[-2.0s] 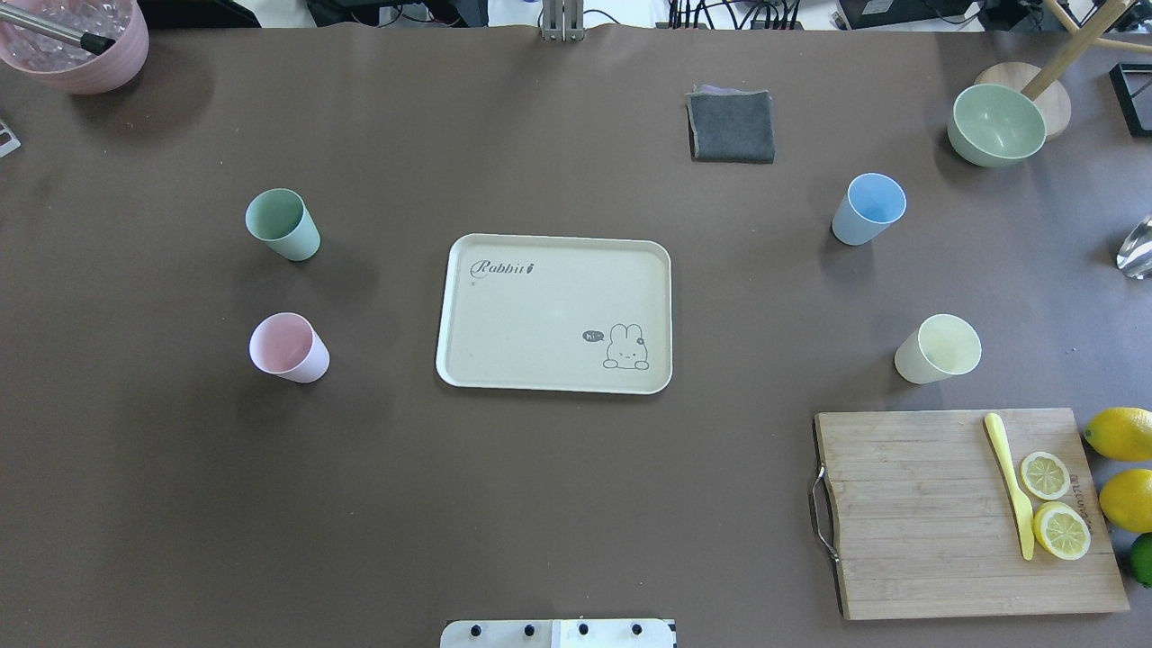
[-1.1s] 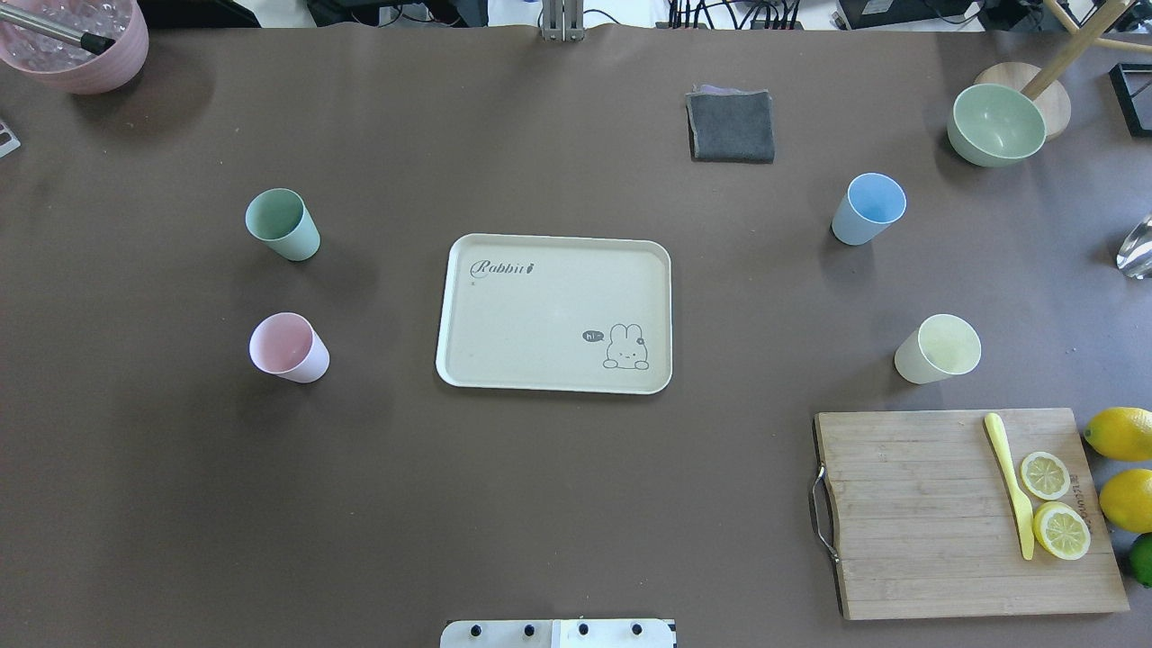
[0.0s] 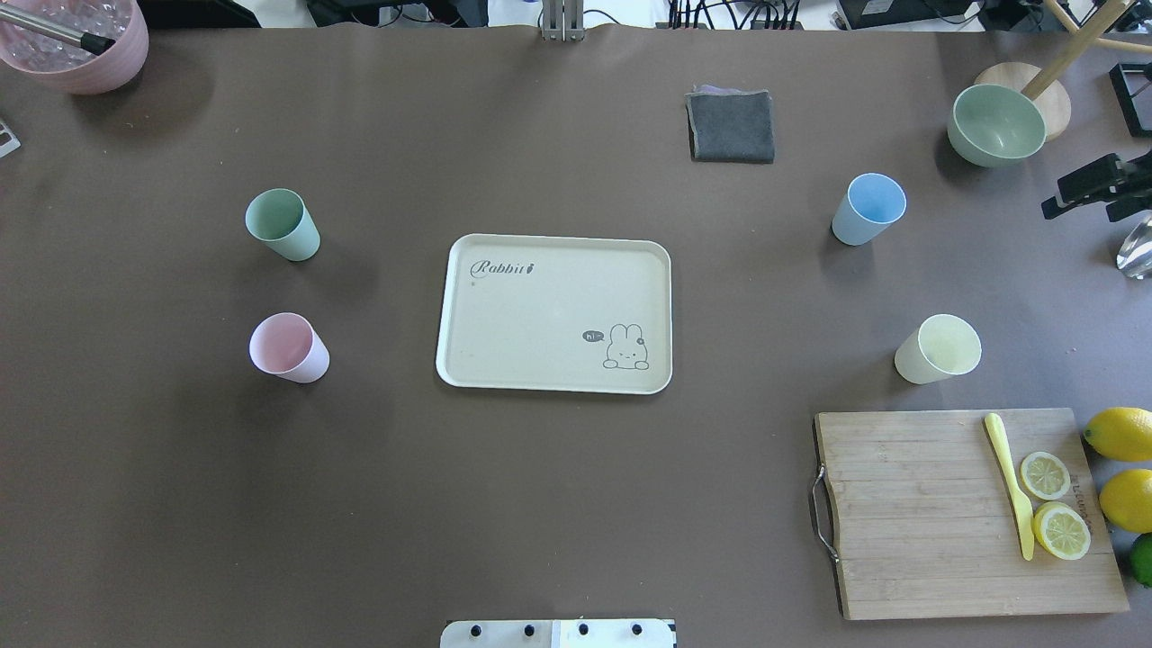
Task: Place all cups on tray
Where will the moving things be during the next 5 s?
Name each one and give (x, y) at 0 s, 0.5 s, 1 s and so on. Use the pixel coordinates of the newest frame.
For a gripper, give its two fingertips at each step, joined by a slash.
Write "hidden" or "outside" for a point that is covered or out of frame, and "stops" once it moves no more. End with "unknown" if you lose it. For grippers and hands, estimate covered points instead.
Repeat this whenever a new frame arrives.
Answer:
pale yellow cup: (938, 349) (938, 349) (938, 349) (938, 349) (938, 349) (934, 348) (911, 337) (840, 306) (732, 310) (676, 326) (620, 342)
robot's left gripper: outside outside/(9, 209) outside/(54, 221) outside/(58, 221) outside/(56, 223) outside/(57, 223) (27, 238)/(97, 237) (121, 280)/(190, 274) (198, 319)/(264, 314) (230, 347)/(289, 344) (249, 353)/(272, 352)
robot's right gripper: (1047, 212)/(1107, 215) (984, 256)/(1044, 250) (947, 306)/(999, 294) (933, 328)/(981, 314) (942, 340)/(988, 326) (936, 348)/(956, 342) (927, 335)/(929, 334) (865, 303)/(867, 303) (749, 311)/(751, 311) (672, 337)/(674, 337) (633, 345)/(636, 345)

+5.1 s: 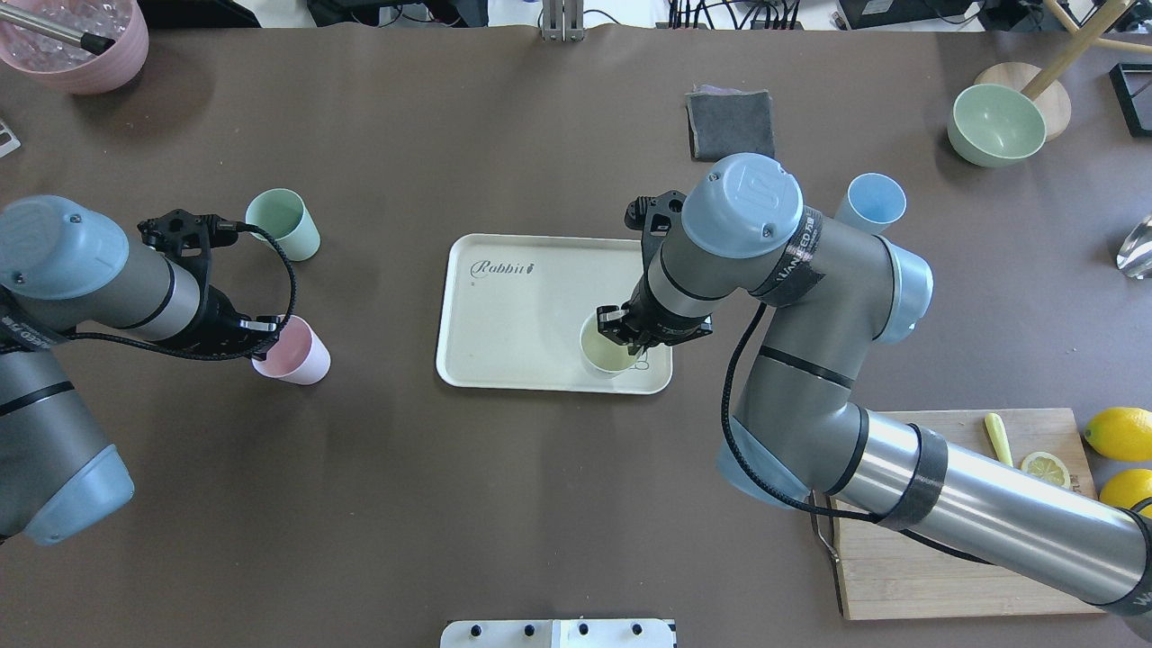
pale yellow cup: (612, 344) (613, 343) (621, 337) (628, 335) stops
pink cup: (290, 349) (312, 340) (372, 302) (428, 288) (471, 306) (484, 320) (490, 331) stops
blue cup: (868, 209) (868, 209) (868, 209) (868, 209) hidden hidden (868, 209) (868, 209) (867, 209) (865, 209) (786, 212)
robot's left gripper: (254, 353)/(268, 352) (280, 342)/(282, 342) (340, 305)/(342, 305) (396, 291)/(398, 290) (441, 312)/(443, 311) (460, 329)/(462, 328) (464, 335)/(466, 334) (454, 337)/(480, 331) (412, 296)/(480, 282) (333, 221)/(405, 213) (233, 185)/(306, 190)
robot's right gripper: (632, 346)/(635, 346) (634, 348)/(636, 348) (642, 339)/(645, 339) (651, 334)/(656, 334) (649, 296)/(696, 299) (724, 211)/(791, 212) (812, 165)/(877, 161) (866, 157)/(929, 149) (876, 196)/(934, 187) (866, 208)/(903, 203) (817, 204)/(818, 204)

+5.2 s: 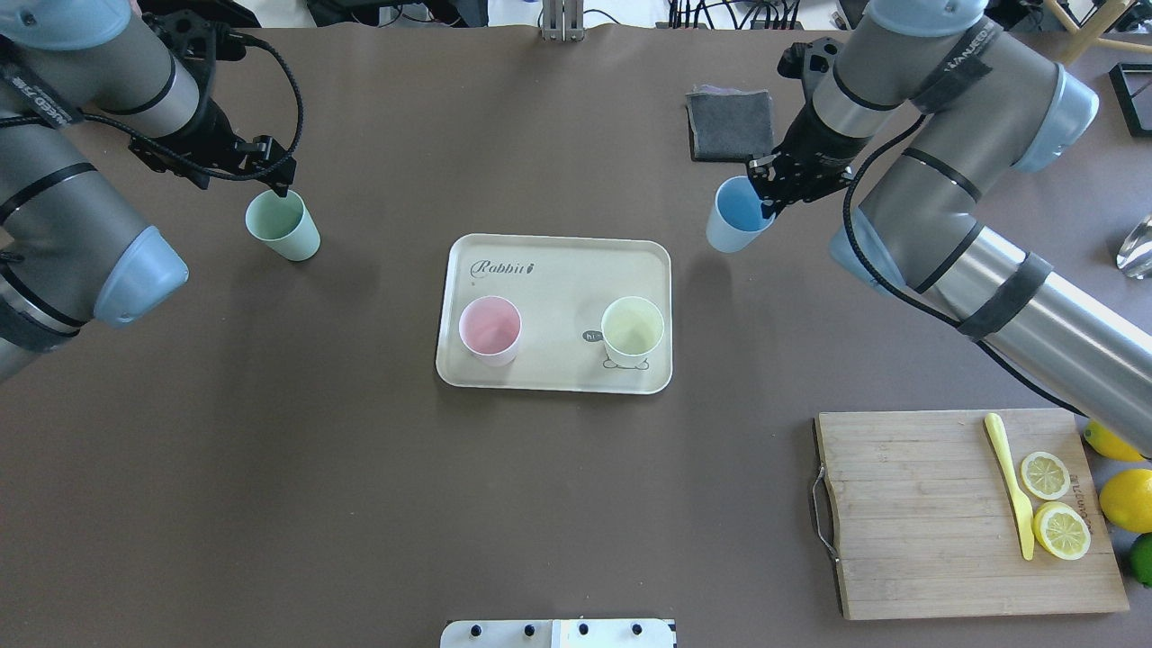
blue cup: (740, 214) (648, 239) (616, 267) (615, 276) (623, 271) (631, 265) stops
green cup: (283, 223) (283, 223) (283, 223) (284, 223) (290, 225) (297, 227) (367, 217) (447, 242) (490, 263) (500, 266) (500, 266)
robot's left gripper: (211, 182)/(283, 190) (200, 181)/(266, 191) (210, 195)/(270, 203) (224, 218)/(275, 224) (246, 224)/(265, 226) (270, 224)/(272, 225) (337, 212)/(339, 212) (425, 246)/(427, 246) (470, 265)/(473, 265) (466, 266)/(492, 263) (373, 218)/(443, 216)
robot's right gripper: (767, 212)/(768, 212) (671, 242)/(673, 242) (638, 271)/(639, 271) (639, 280)/(641, 280) (649, 278)/(650, 278) (657, 265)/(659, 265) (654, 254)/(674, 257) (672, 206)/(733, 216) (741, 196)/(807, 202) (765, 197)/(831, 201) (811, 176)/(878, 181)

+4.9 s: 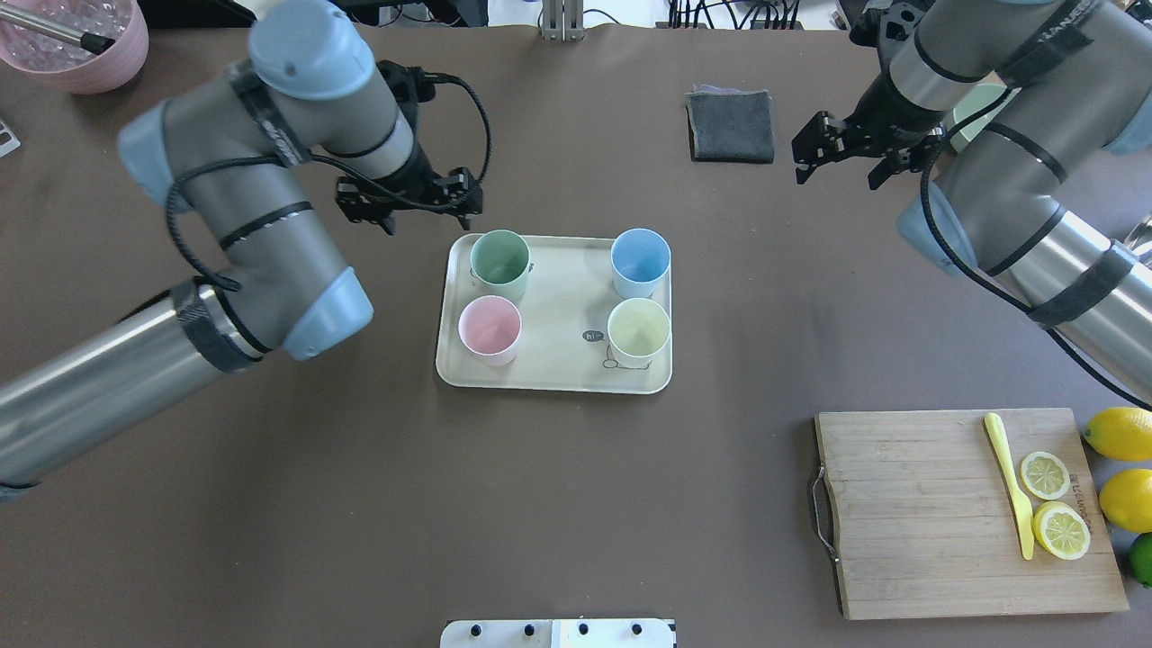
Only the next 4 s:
robot's left gripper: (398, 229)/(465, 226) (148, 156)/(224, 170) outside outside outside outside outside outside outside
robot's right gripper: (798, 180)/(865, 184) (936, 175)/(1001, 173) (1091, 200)/outside outside outside outside stops

